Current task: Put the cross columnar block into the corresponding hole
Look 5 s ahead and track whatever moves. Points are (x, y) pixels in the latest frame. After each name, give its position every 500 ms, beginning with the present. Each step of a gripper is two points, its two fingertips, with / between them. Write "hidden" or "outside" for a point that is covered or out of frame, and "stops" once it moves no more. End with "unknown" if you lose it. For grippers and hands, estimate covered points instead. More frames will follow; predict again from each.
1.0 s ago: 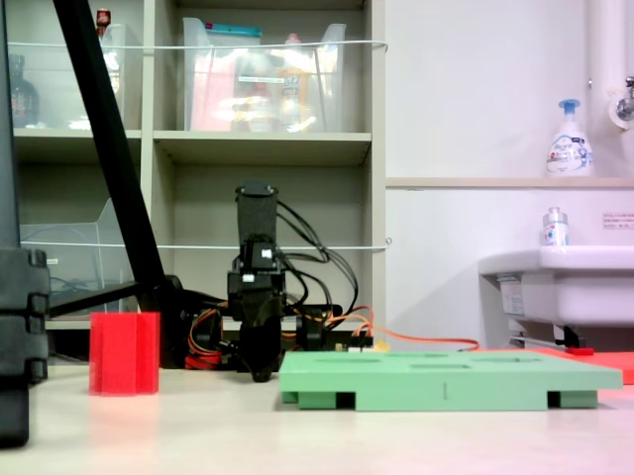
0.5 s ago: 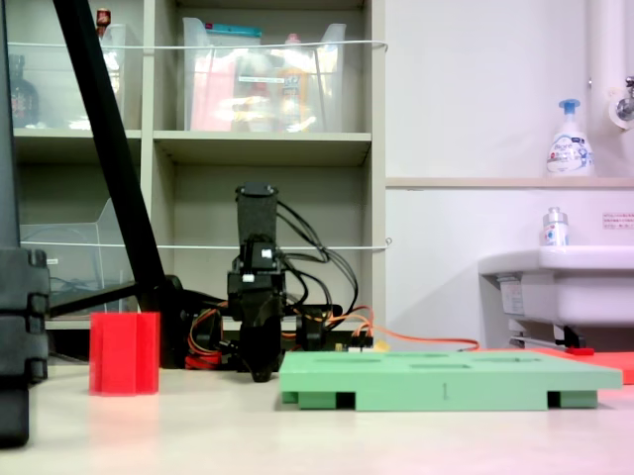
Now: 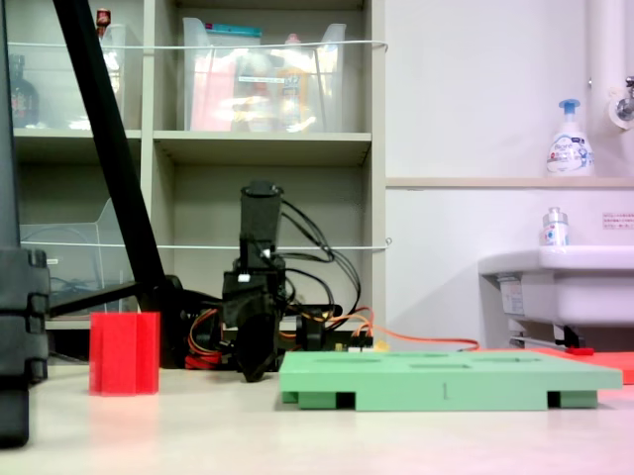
red cross-shaped block: (125, 353) (125, 353) (125, 353) (125, 353) (125, 353) (126, 352) (127, 351) (168, 301) (308, 271) (410, 279) (459, 300)
black robot gripper: (250, 379)/(256, 380) (191, 311)/(241, 328) (143, 245)/(216, 268) (76, 262)/(183, 312) (52, 314)/(172, 354) (64, 323)/(169, 353) (77, 331)/(167, 352) (127, 289)/(213, 297) (270, 261)/(351, 260) (372, 270)/(449, 263) (419, 292)/(495, 281)

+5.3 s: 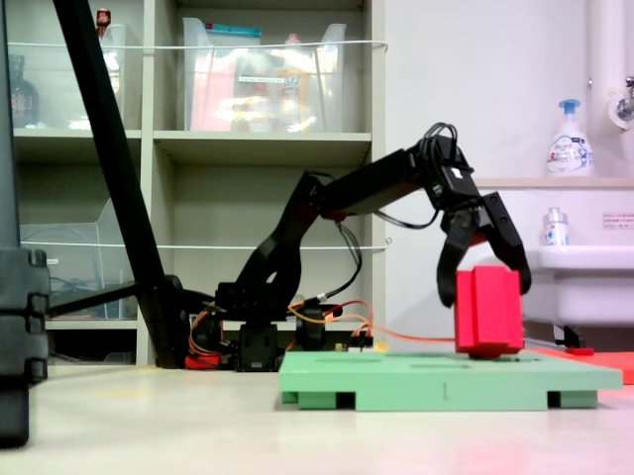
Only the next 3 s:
red cross-shaped block: (488, 312) (500, 326) (507, 345) (509, 353) stops
black robot gripper: (448, 305)/(523, 292) (460, 320)/(536, 306) (467, 334)/(543, 319) (444, 322)/(548, 317) (400, 202)/(457, 202) (255, 206)/(301, 237) (218, 330)/(248, 351)

